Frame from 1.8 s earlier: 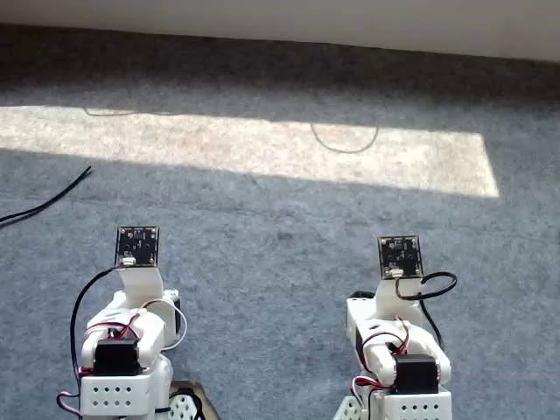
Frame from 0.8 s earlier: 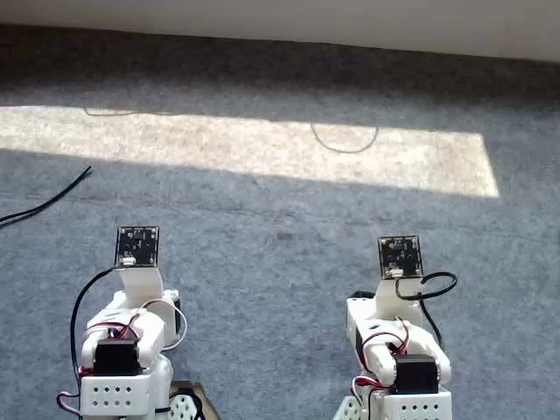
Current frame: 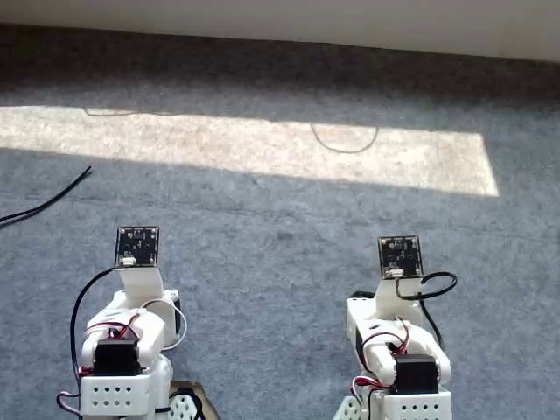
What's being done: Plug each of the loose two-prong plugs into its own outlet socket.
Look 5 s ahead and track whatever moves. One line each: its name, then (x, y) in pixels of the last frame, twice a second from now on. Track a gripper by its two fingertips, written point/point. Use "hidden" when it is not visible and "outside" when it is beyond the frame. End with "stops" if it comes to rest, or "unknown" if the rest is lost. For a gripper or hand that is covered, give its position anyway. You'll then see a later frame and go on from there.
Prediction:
right gripper: (378, 295)/(388, 295) (378, 295)/(388, 295) (378, 295)/(388, 295) (378, 295)/(388, 295) (370, 295)/(380, 294) (371, 261)/(381, 260) outside outside outside outside outside

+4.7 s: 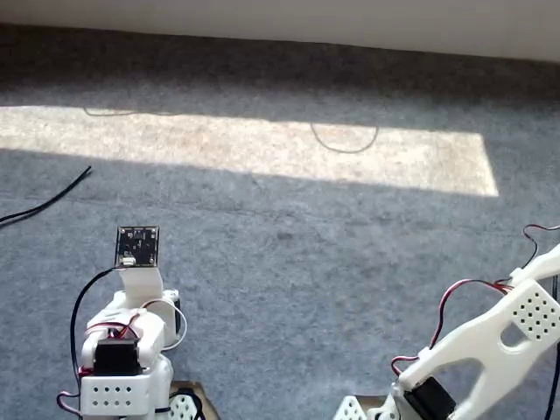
white outlet socket: hidden hidden hidden hidden hidden hidden hidden hidden (558, 247) (556, 236) (549, 213)
white outlet socket: hidden hidden hidden hidden hidden hidden hidden hidden hidden (557, 273) (545, 250)

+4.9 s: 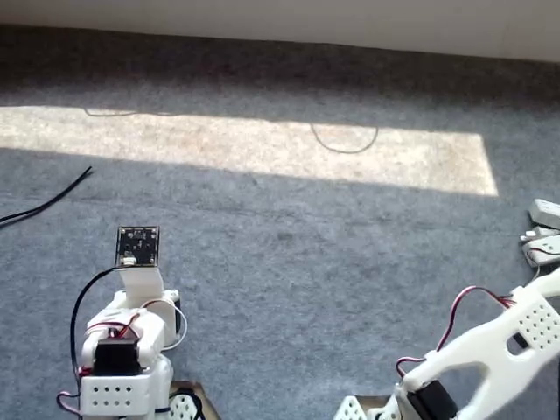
white outlet socket: (549, 214) (550, 207) (518, 202) (517, 201) (494, 196) (472, 192) stops
white outlet socket: (545, 250) (546, 251) (492, 249) (492, 249) (478, 258) (465, 266) stops
white two-prong plug: (541, 234) (542, 235) (507, 226) (506, 225) (490, 227) (475, 229) stops

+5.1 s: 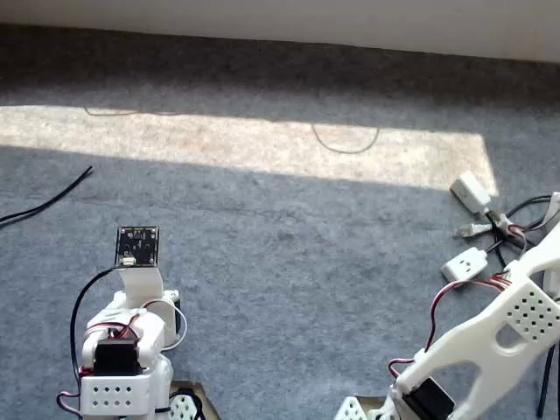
white outlet socket with short black cord: hidden hidden hidden (479, 191) (397, 191) (326, 206) (301, 231) (296, 236) (254, 243) (231, 247) (226, 248)
white outlet socket: (471, 192) (470, 192) (467, 192) (460, 196) stops
right gripper: outside outside outside (485, 167)/(510, 183) (398, 171)/(424, 182) (326, 180)/(359, 184) (303, 192)/(347, 190) (320, 226)/(369, 229) (267, 238)/(311, 225) (233, 223)/(276, 207) (318, 161)/(360, 154)

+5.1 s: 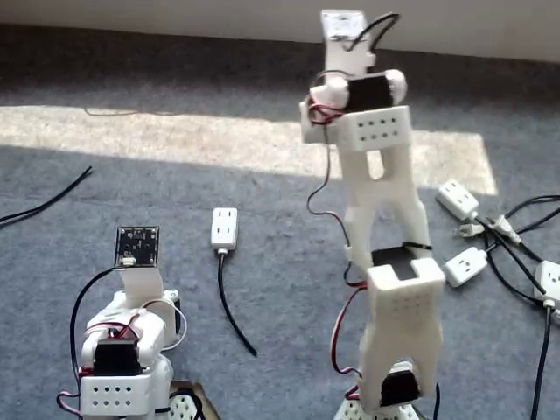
left gripper: (152, 299)/(145, 299) (152, 299)/(145, 299) (151, 299)/(144, 299) (150, 299)/(143, 299) (164, 293)/(157, 291) (185, 259)/(177, 257) outside outside outside outside outside
right gripper: (339, 149)/(382, 144) (453, 157)/(489, 169) (495, 145)/(529, 161) (511, 126)/(543, 141) (522, 114)/(553, 128) (522, 114)/(553, 128) (522, 114)/(553, 128) (517, 114)/(549, 127) (512, 114)/(545, 127) (509, 114)/(541, 126) (502, 114)/(535, 125)

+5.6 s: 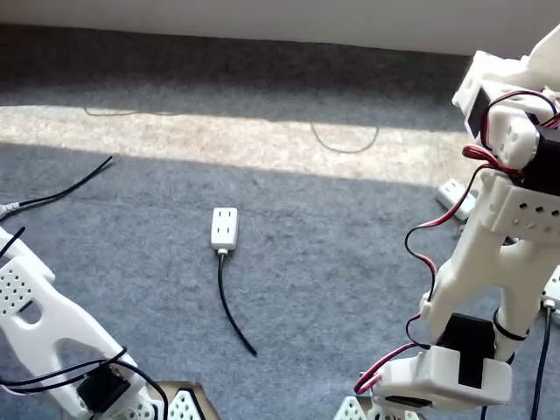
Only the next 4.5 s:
white two-prong plug with black cord: (44, 195) (38, 186) stops
left gripper: outside outside outside outside outside outside (97, 277)/(87, 274) (108, 322)/(100, 319) (112, 328)/(104, 325) (115, 333)/(107, 329)

